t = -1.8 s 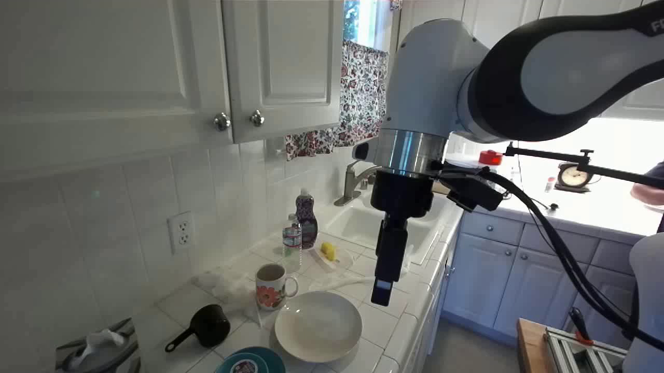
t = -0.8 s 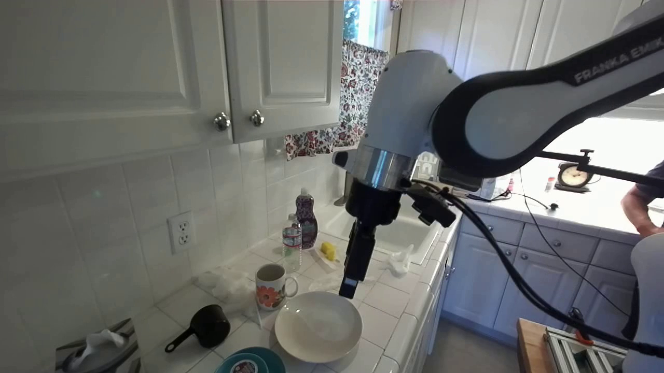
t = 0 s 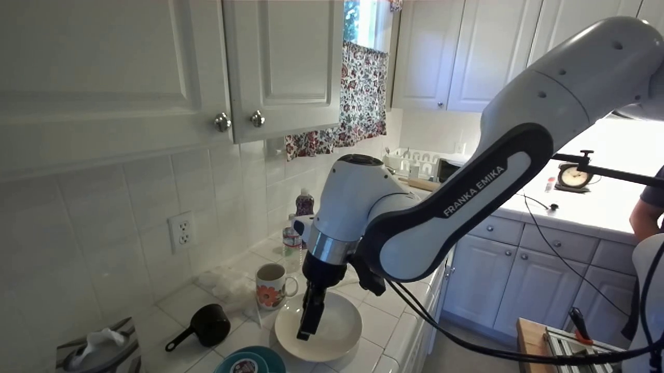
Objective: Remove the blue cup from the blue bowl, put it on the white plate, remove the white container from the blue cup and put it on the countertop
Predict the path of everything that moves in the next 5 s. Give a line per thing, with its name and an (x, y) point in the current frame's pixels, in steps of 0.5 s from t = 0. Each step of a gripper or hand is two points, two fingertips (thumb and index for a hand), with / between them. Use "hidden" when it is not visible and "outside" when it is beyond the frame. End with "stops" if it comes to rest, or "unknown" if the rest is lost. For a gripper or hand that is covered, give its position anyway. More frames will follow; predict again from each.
small white container: (244, 370) (244, 370) (244, 370) (244, 370) (244, 370) (244, 370) (244, 370) (242, 369) (240, 368) (238, 367) (242, 356)
gripper: (307, 303)/(301, 336) (294, 327)/(289, 364) (295, 328)/(290, 365) (291, 336)/outside (273, 347)/outside (267, 353)/outside (266, 360)/outside (267, 365)/outside outside outside (262, 358)/(262, 364)

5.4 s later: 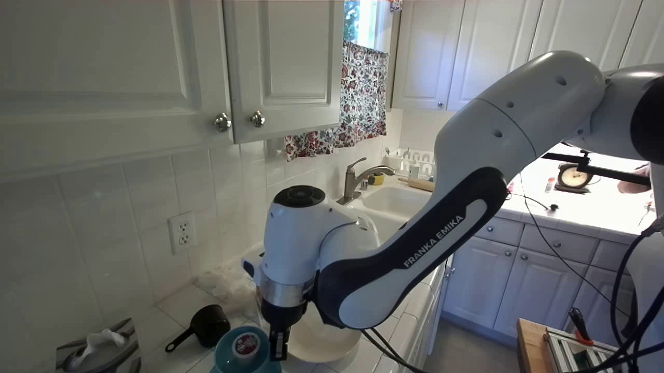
blue cup: (243, 350) (266, 347) (285, 338) (297, 319) (306, 309) (311, 314) stops
small white container: (246, 346) (269, 342) (285, 335) (295, 317) (305, 306) (310, 311) stops
human hand: outside (651, 162)/(644, 163) (639, 163)/(630, 164) (620, 173)/(611, 175) (614, 183)/(606, 187) (617, 186)/(609, 189) (623, 177)/(615, 179) (617, 171)/(608, 173) (598, 181)/(589, 183) (600, 189)/(590, 192) (605, 194)/(596, 198)
gripper: (274, 350)/(274, 356) (295, 339)/(295, 345) (317, 340)/(317, 346) (323, 319)/(322, 323) (331, 312)/(328, 315) (336, 325)/(333, 329) (338, 323)/(329, 333) (337, 310)/(318, 332) (335, 289)/(314, 309) (327, 287)/(307, 305) (314, 299)/(296, 317)

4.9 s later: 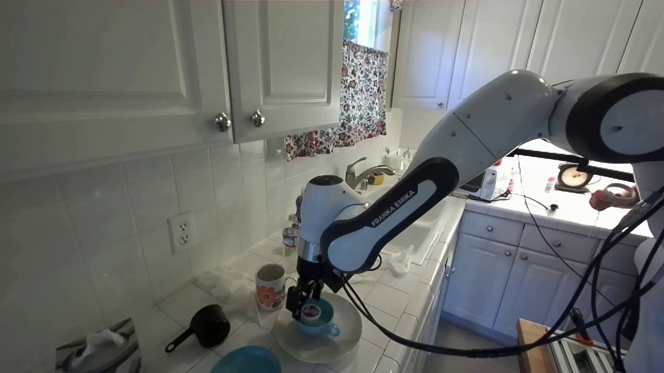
human hand: (605, 194)/(596, 198) (606, 194)/(597, 198) (607, 191)/(598, 195) (614, 178)/(606, 181) (615, 172)/(607, 175) (609, 179)/(601, 182) (610, 184)/(601, 187) (610, 188)/(600, 191) stops
gripper: (315, 298)/(297, 316) (306, 306)/(291, 321) (307, 303)/(290, 322) (306, 304)/(290, 320) (314, 299)/(297, 318) (327, 296)/(310, 313) (329, 302)/(314, 319) (330, 303)/(315, 319) (325, 305)/(312, 320) (324, 308)/(310, 323) (322, 310)/(309, 326)

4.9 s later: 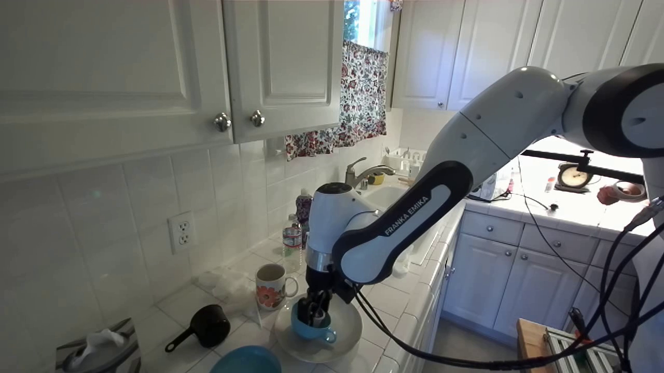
small white container: (316, 318) (315, 317) (312, 312) (300, 314) (287, 334) (296, 352) (308, 369) hidden hidden hidden hidden
human hand: (612, 191)/(603, 194) (611, 185)/(602, 189) (614, 180)/(604, 183) (638, 169)/(630, 170) (657, 166)/(649, 169) outside outside outside outside outside outside
gripper: (323, 309)/(308, 327) (319, 313)/(309, 326) (319, 304)/(309, 318) (309, 301)/(299, 317) (293, 316)/(285, 335) (289, 344)/(287, 369) (307, 352)/outside (321, 356)/outside stops

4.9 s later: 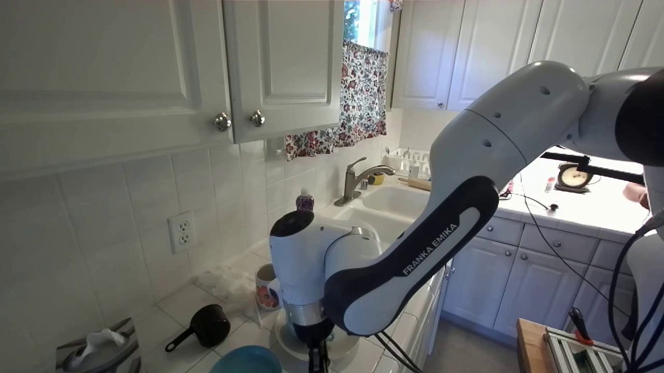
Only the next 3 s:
human hand: outside outside outside outside (627, 149)/(618, 151) (630, 141)/(621, 143) (633, 133)/(624, 136)
gripper: (323, 355)/outside (319, 355)/outside (318, 353)/outside (310, 339)/outside (315, 307)/(300, 339) (353, 280)/(338, 306) (386, 275)/(376, 303)

